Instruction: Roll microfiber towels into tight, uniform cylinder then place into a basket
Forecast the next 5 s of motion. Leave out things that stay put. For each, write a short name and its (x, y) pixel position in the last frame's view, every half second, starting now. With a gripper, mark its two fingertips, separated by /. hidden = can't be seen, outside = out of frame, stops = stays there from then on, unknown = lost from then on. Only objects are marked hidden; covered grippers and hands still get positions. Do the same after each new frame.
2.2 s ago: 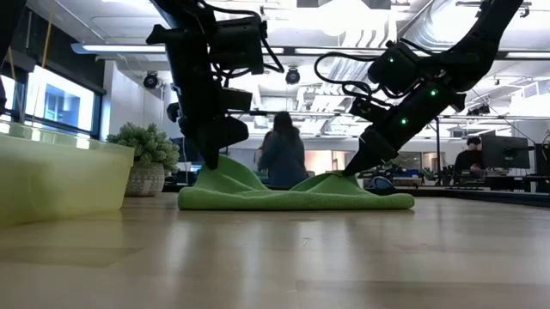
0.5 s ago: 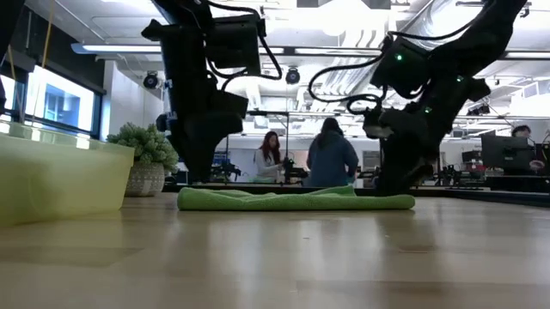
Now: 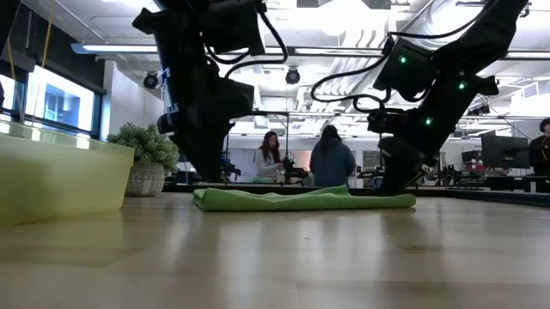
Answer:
green microfiber towel: (303, 200) (303, 200) (294, 201) (285, 202) (276, 203) (303, 204) (330, 205) (340, 205) stops
robot's left gripper: (208, 178)/(216, 180) (257, 163)/(269, 157) (234, 208)/(245, 208) (308, 184)/(319, 172) (250, 176)/(249, 176) (203, 203)/(202, 205) (231, 207)/(232, 207) (265, 175)/(265, 174) (253, 185)/(251, 185) (258, 209)/(245, 220) (266, 196)/(254, 209)
robot's right gripper: (380, 198)/(385, 197) (377, 189)/(382, 185) (383, 202)/(385, 201) (350, 194)/(353, 188) (337, 146)/(343, 152) (343, 194)/(353, 195) (345, 200)/(351, 196) (347, 166)/(351, 166) (427, 169)/(412, 171) (449, 194)/(425, 190) (505, 210)/(473, 203)

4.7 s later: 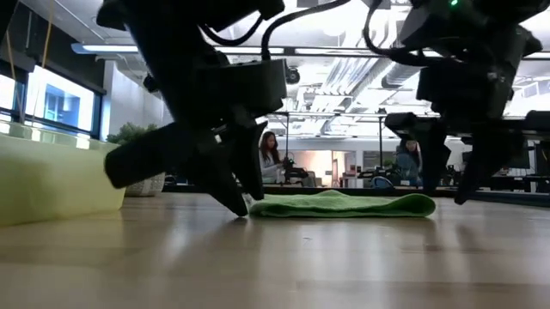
green microfiber towel: (340, 205) (342, 205) (343, 206) (345, 207) (344, 207) (339, 207) (337, 207) (327, 199) stops
robot's left gripper: (261, 197)/(248, 211) (279, 190)/(268, 203) (276, 213)/(263, 222) (273, 215)/(262, 223) (270, 218)/(262, 224) (269, 218)/(263, 223) (271, 219)/(271, 219) (267, 201)/(267, 201) (257, 195)/(258, 195) (284, 191)/(284, 191) (279, 197)/(279, 196)
robot's right gripper: (458, 201)/(430, 195) (525, 205)/(494, 198) (472, 198)/(447, 190) (462, 209)/(429, 197) (440, 216)/(411, 203) (430, 216)/(414, 210) (430, 215)/(429, 215) (405, 188)/(405, 188) (396, 182)/(396, 182) (376, 190)/(376, 190) (383, 195)/(383, 195)

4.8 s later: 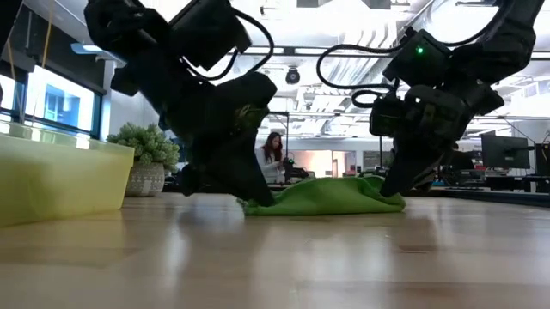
robot's left gripper: (270, 205)/(270, 205) (264, 207)/(265, 207) (270, 182)/(270, 182) (251, 208)/(251, 208) (251, 208)/(251, 208) (251, 208)/(252, 208) (250, 209)/(251, 209) (251, 209)/(251, 209) (251, 208)/(252, 208) (253, 210)/(254, 210) (244, 174)/(245, 172)
robot's right gripper: (383, 194)/(383, 194) (393, 194)/(393, 194) (394, 189)/(394, 189) (395, 192)/(395, 194) (397, 105)/(391, 124) (329, 134)/(324, 144) (388, 206)/(384, 208) (391, 141)/(386, 145) (387, 193)/(374, 191) (392, 215)/(380, 211) (390, 215)/(381, 212)

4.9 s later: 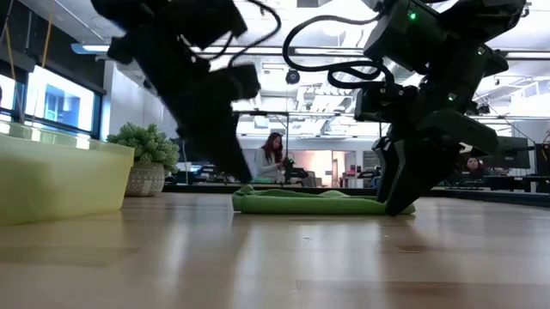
green microfiber towel: (323, 203) (321, 204) (321, 205) (326, 206) (328, 203) (328, 200) (328, 196) (326, 200) (330, 203) (335, 202) (338, 201)
robot's left gripper: (246, 184)/(249, 184) (258, 190)/(255, 194) (258, 205)/(255, 213) (248, 212)/(248, 211) (254, 196)/(254, 196) (251, 212)/(251, 212) (251, 214)/(251, 214) (250, 214)/(250, 214) (259, 207)/(259, 207) (263, 179)/(262, 172) (268, 165)/(258, 171)
robot's right gripper: (391, 215)/(382, 212) (385, 214)/(377, 212) (383, 213)/(377, 211) (400, 215)/(398, 216) (421, 201)/(420, 201) (411, 185)/(409, 191) (393, 138)/(378, 140) (393, 200)/(377, 194) (403, 217)/(392, 212) (409, 217)/(408, 217) (408, 216)/(407, 216)

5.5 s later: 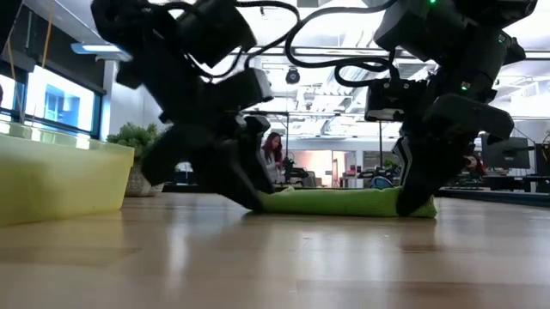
green microfiber towel: (339, 202) (333, 200) (328, 199) (328, 200) (328, 203) (326, 201) (323, 202) (320, 203) (317, 204) (316, 204) (321, 204)
robot's left gripper: (272, 198)/(262, 210) (265, 217)/(265, 217) (262, 211)/(260, 207) (259, 144)/(251, 140) (265, 193)/(254, 204) (264, 216)/(261, 218) (238, 215)/(238, 215) (246, 213)/(246, 212) (248, 209)/(248, 209) (238, 207)/(235, 199) (242, 161)/(230, 153)
robot's right gripper: (405, 216)/(405, 216) (402, 216)/(401, 216) (399, 216)/(398, 216) (400, 217)/(399, 217) (398, 216)/(398, 216) (404, 217)/(402, 216) (410, 153)/(400, 157) (408, 175)/(389, 171) (399, 222)/(385, 216) (402, 221)/(402, 222) (411, 221)/(411, 222)

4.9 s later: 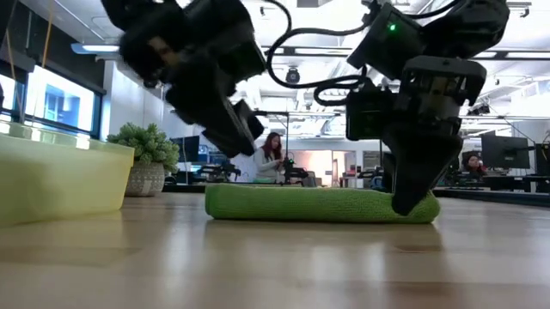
green microfiber towel: (321, 204) (321, 204) (319, 204) (320, 205) (327, 202) (329, 203) (320, 204) (308, 198) (301, 198) (300, 199) (307, 201)
robot's left gripper: (249, 152)/(239, 141) (248, 183)/(237, 186) (239, 181)/(229, 184) (246, 208)/(230, 220) (267, 182)/(257, 197) (270, 194)/(261, 205) (245, 216)/(243, 216) (228, 215)/(228, 215) (231, 213)/(232, 211) (234, 212)/(236, 210) (246, 203)/(248, 201)
robot's right gripper: (411, 222)/(411, 222) (406, 221)/(406, 221) (400, 220)/(400, 220) (398, 219)/(398, 220) (397, 218)/(397, 219) (395, 217)/(395, 218) (400, 211)/(398, 217) (411, 96)/(399, 103) (409, 171)/(385, 164) (385, 189)/(368, 174) (384, 218)/(376, 209)

